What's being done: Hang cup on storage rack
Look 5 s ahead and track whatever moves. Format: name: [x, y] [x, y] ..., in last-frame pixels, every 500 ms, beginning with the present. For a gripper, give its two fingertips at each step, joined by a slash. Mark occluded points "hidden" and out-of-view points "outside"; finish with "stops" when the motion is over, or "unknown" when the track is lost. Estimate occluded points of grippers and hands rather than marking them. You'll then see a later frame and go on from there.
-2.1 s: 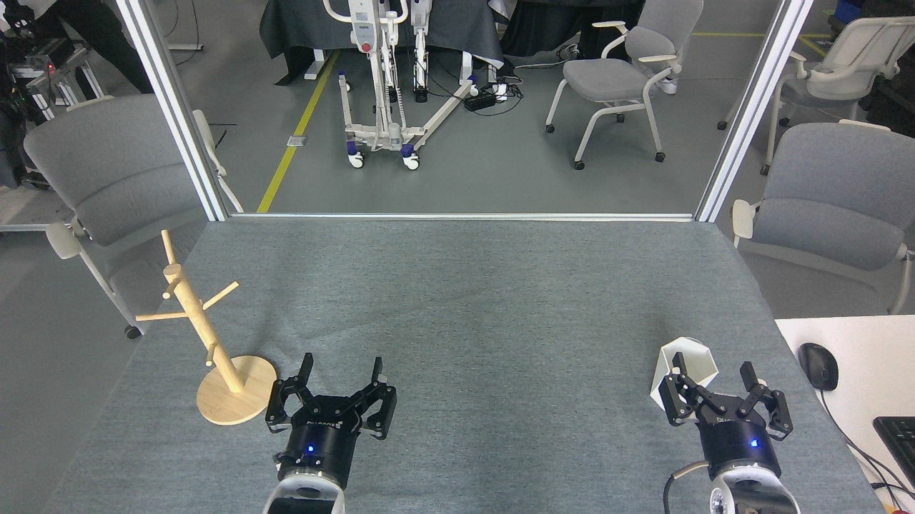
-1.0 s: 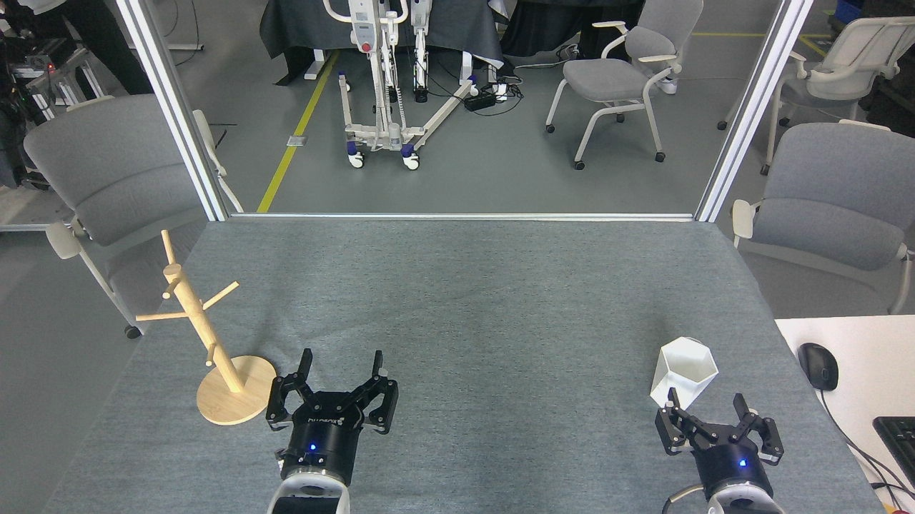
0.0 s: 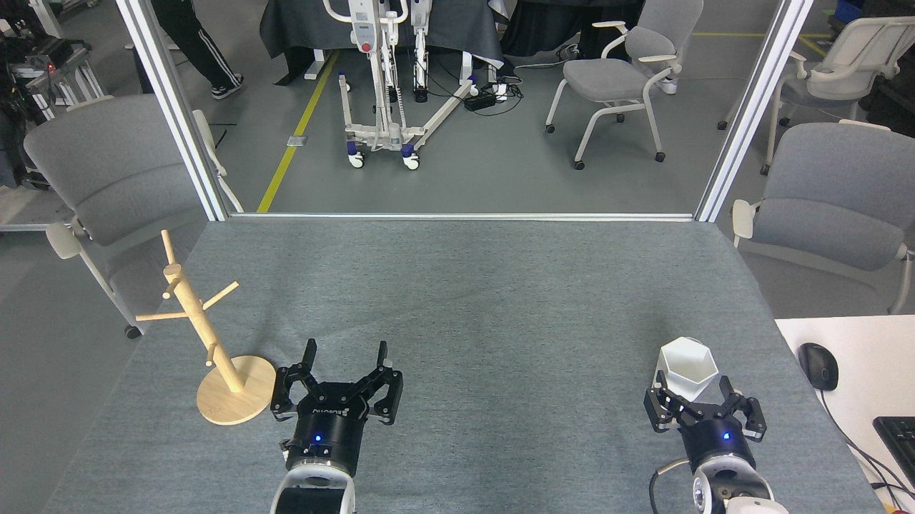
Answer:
white hexagonal cup: [683, 373] [683, 373] [683, 373] [683, 373] [683, 373] [682, 369] [679, 333] [657, 277] [598, 277] [551, 293] [526, 312]
robot's left gripper: [318, 340]/[383, 342] [319, 344]/[383, 346] [320, 346]/[383, 348] [320, 347]/[383, 349] [319, 346]/[383, 348] [320, 345]/[383, 347] [320, 344]/[384, 346] [319, 340]/[384, 343] [426, 353]/[485, 390] [512, 336]/[559, 388] [499, 314]/[548, 359]
robot's right gripper: [724, 380]/[665, 376] [723, 381]/[665, 377] [721, 368]/[664, 363] [719, 365]/[662, 360] [714, 362]/[658, 359] [700, 357]/[668, 356] [690, 324]/[672, 323] [676, 245]/[658, 241] [613, 264]/[596, 260] [557, 282]/[539, 278] [544, 297]/[526, 293]

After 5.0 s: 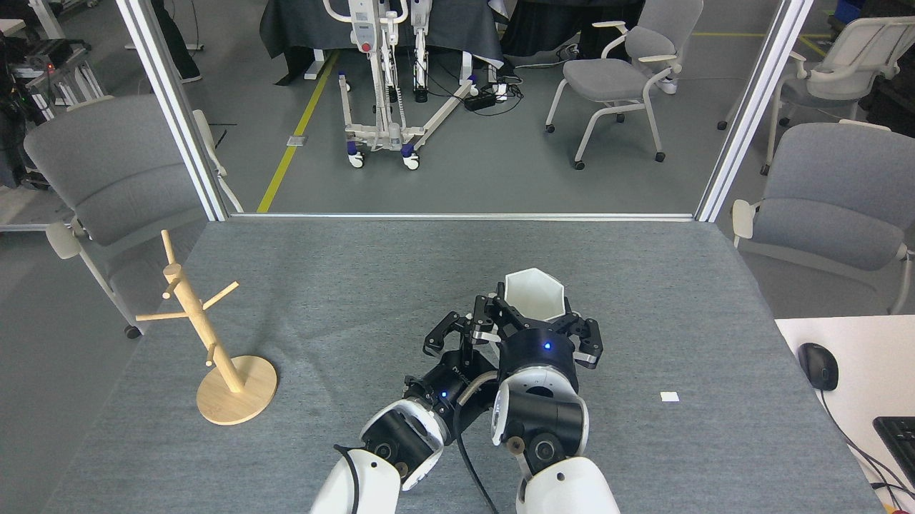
white hexagonal cup: [528, 311] [505, 324] [502, 334] [484, 347] hidden [264, 417] [100, 395] [77, 343] [122, 336] [150, 339] [163, 350]
robot's left gripper: [499, 313]/[548, 358] [506, 318]/[540, 348] [519, 338]/[519, 338] [501, 355]/[501, 355] [465, 386]/[465, 386] [281, 427]/[281, 427] [111, 386]/[111, 386] [91, 338]/[91, 338] [136, 332]/[136, 332] [160, 336]/[160, 336] [135, 351]/[202, 360]
robot's right gripper: [545, 296]/[527, 292] [518, 312]/[499, 308] [520, 325]/[491, 319] [518, 331]/[452, 321] [540, 273]/[469, 262] [690, 265]/[624, 258] [724, 360]/[659, 356] stops

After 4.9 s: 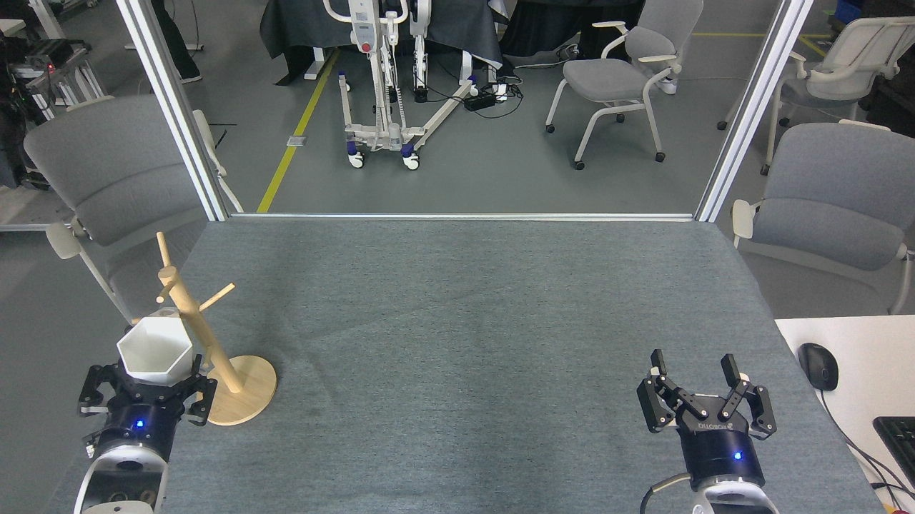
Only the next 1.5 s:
robot's left gripper: [134, 348]/[201, 357] [163, 389]/[227, 397] [273, 377]/[331, 387] [357, 306]/[418, 320]

